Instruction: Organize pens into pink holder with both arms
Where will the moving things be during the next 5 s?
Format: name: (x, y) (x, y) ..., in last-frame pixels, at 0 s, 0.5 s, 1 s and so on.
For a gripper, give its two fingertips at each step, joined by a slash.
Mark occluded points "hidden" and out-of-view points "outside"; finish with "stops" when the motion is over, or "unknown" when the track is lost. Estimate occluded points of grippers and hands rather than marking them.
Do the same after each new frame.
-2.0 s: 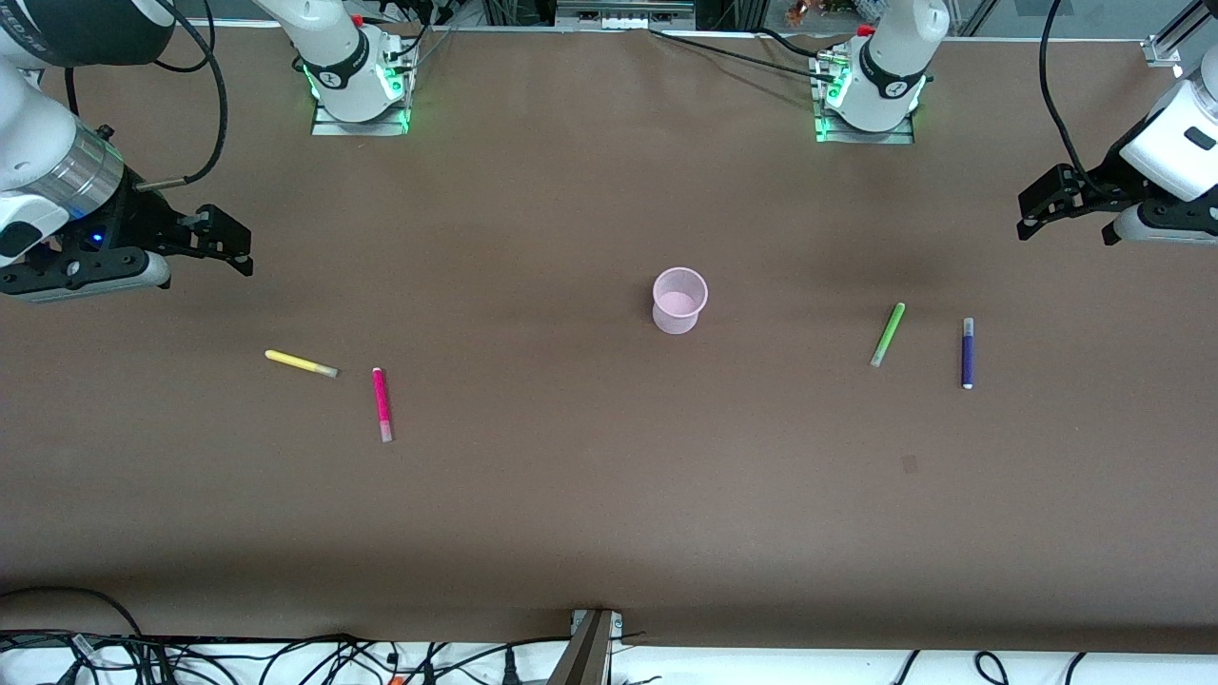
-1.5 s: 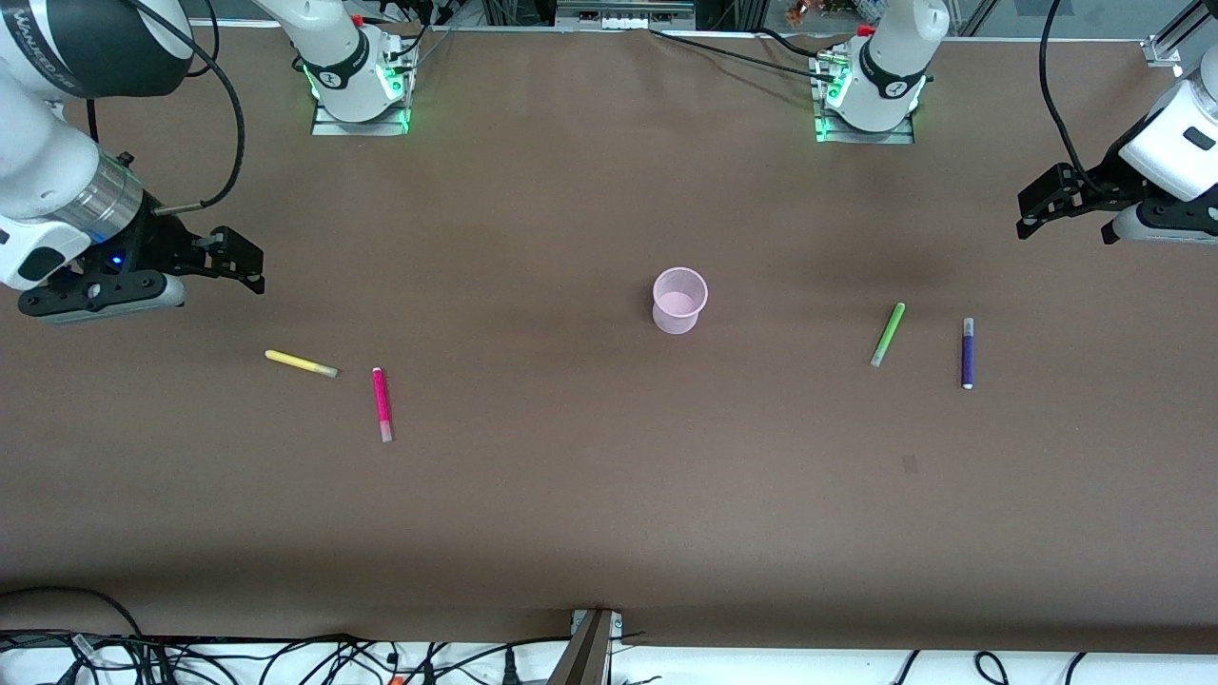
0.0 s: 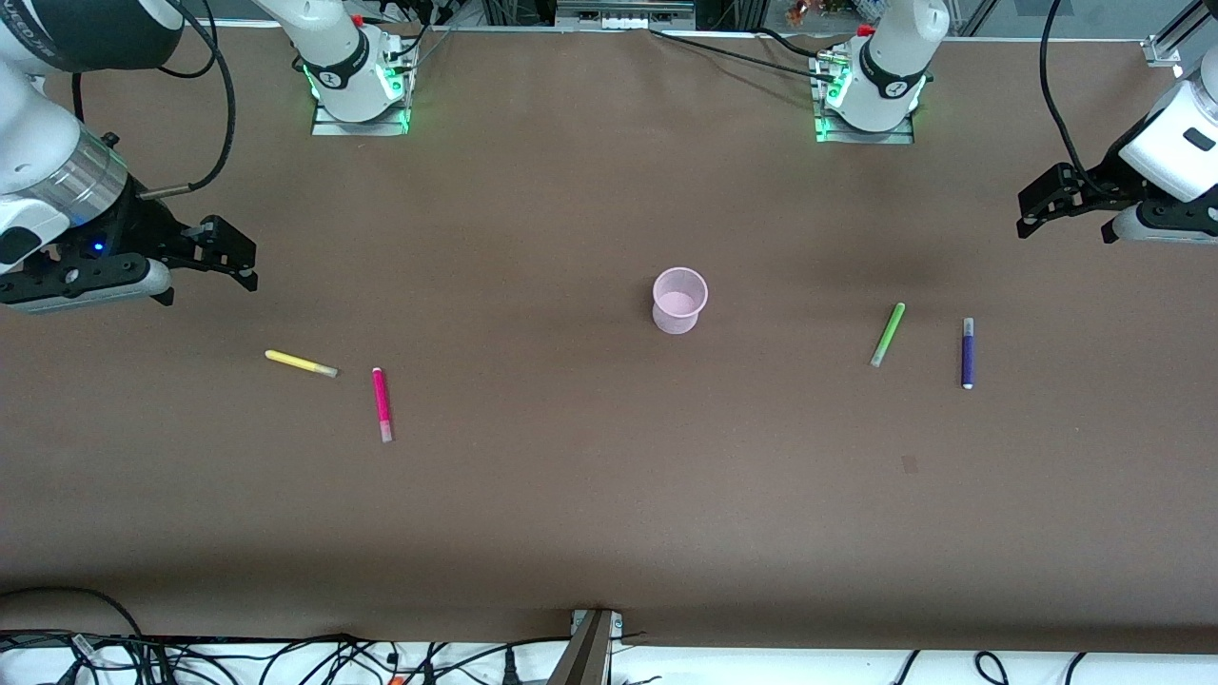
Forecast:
purple pen: (967, 354) (967, 354) (967, 354) (967, 354) (967, 354) (967, 354) (969, 354) (969, 354) (944, 351) (841, 333) (766, 302)
robot's left gripper: (1022, 231)/(1099, 236) (1002, 281)/(1073, 284) (973, 324)/(1034, 325) (955, 329)/(1012, 330) (964, 357)/(1016, 363) (954, 368)/(997, 377) (964, 374)/(973, 376) (961, 373)/(970, 375) (952, 373)/(961, 377) (822, 349)/(828, 355) (753, 310)/(755, 319)
robot's right gripper: (174, 300)/(251, 287) (188, 298)/(265, 284) (207, 296)/(286, 279) (228, 286)/(306, 269) (210, 284)/(288, 270) (209, 283)/(287, 270) (219, 292)/(295, 278) (223, 308)/(300, 294) (252, 320)/(322, 304) (289, 348)/(350, 333) (341, 377)/(391, 364)

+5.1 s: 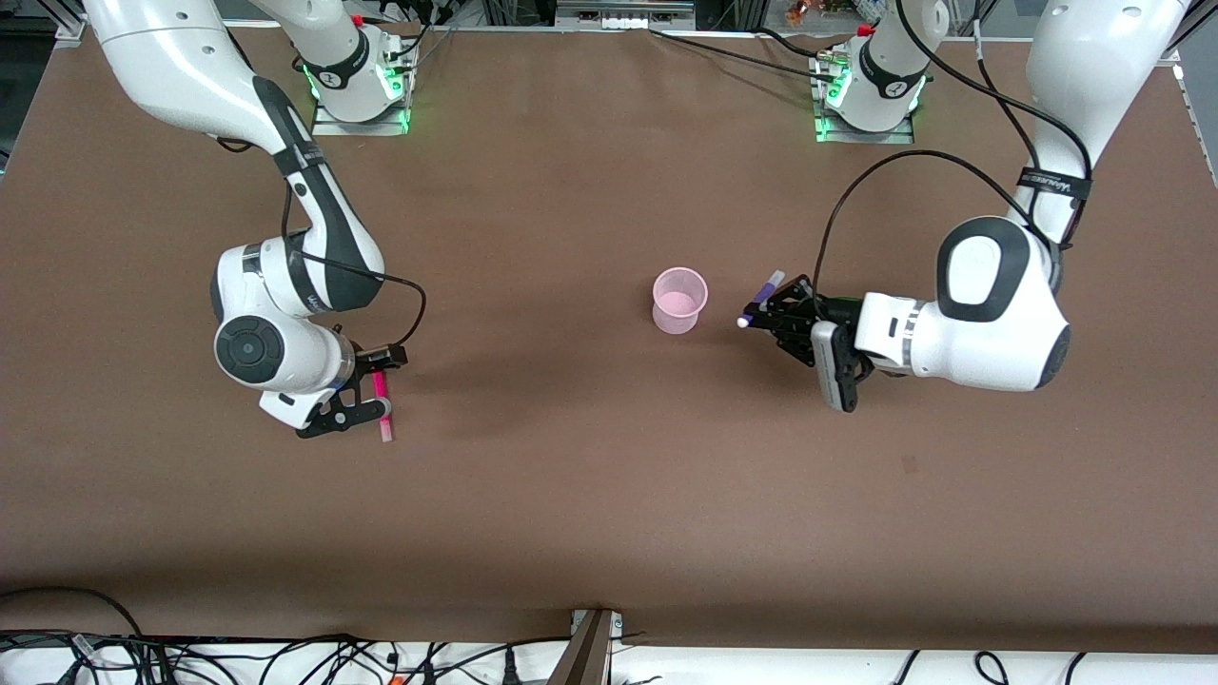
purple pen: (759, 299) (731, 301) (704, 303) (676, 304) stops
pink pen: (383, 403) (383, 403) (383, 403) (383, 403) (380, 406) (379, 404) (426, 376) (532, 336) (638, 295) (710, 256) (704, 264)
robot's left gripper: (747, 309)/(750, 318) (672, 312)/(675, 322) (661, 308)/(663, 318) (658, 296)/(662, 314) (662, 277)/(673, 332) (698, 263)/(708, 321) (758, 252)/(781, 308) (901, 300)/(949, 347) (993, 288)/(1059, 333) (1080, 255)/(1161, 281) (1079, 226)/(1167, 233)
robot's right gripper: (343, 377)/(393, 364) (352, 373)/(395, 362) (354, 374)/(389, 366) (364, 372)/(384, 367) (367, 373)/(376, 371) (362, 369)/(372, 367) (422, 327)/(431, 328) (539, 278)/(547, 283) (666, 260)/(671, 270) (754, 229)/(756, 239) (742, 236)/(744, 246)

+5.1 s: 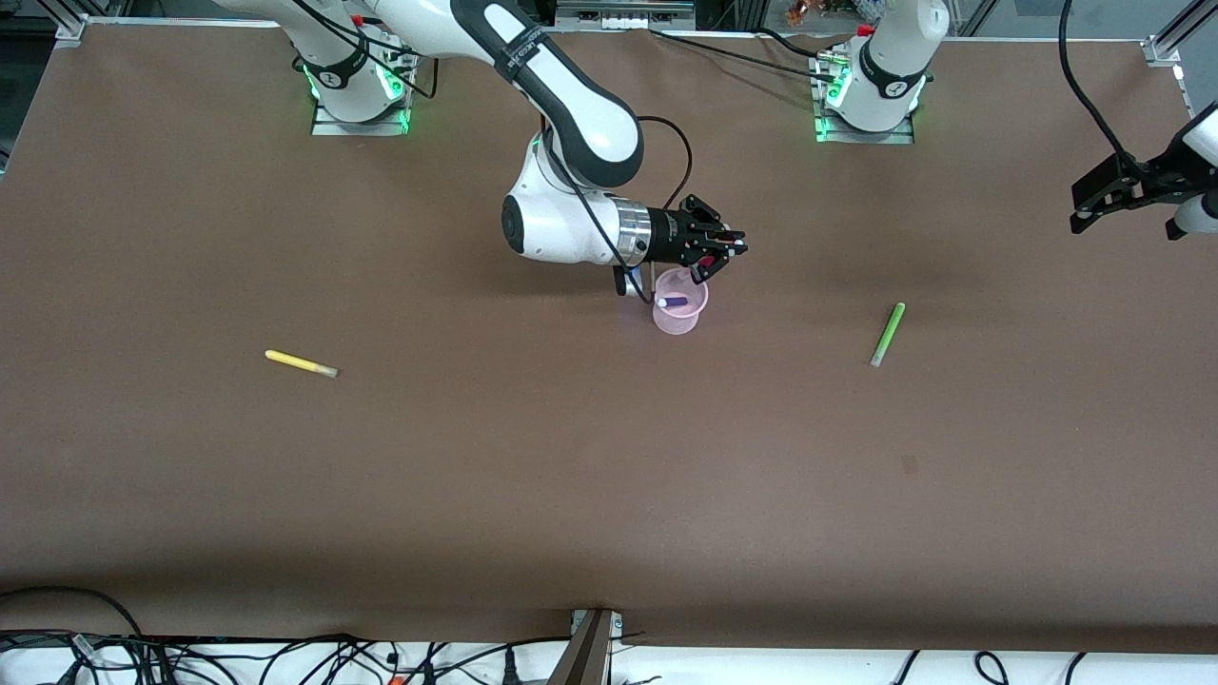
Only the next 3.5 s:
pink pen: (702, 266) (696, 277) (690, 288) stops
robot's left gripper: (1075, 226)/(1162, 232) (1049, 241)/(1125, 248) stops
robot's right gripper: (741, 238)/(743, 247) (740, 242)/(742, 251) (732, 253)/(734, 262) (726, 257)/(731, 284) (677, 268)/(698, 316) (580, 314)/(621, 339) (437, 336)/(493, 341) (283, 283)/(353, 277)

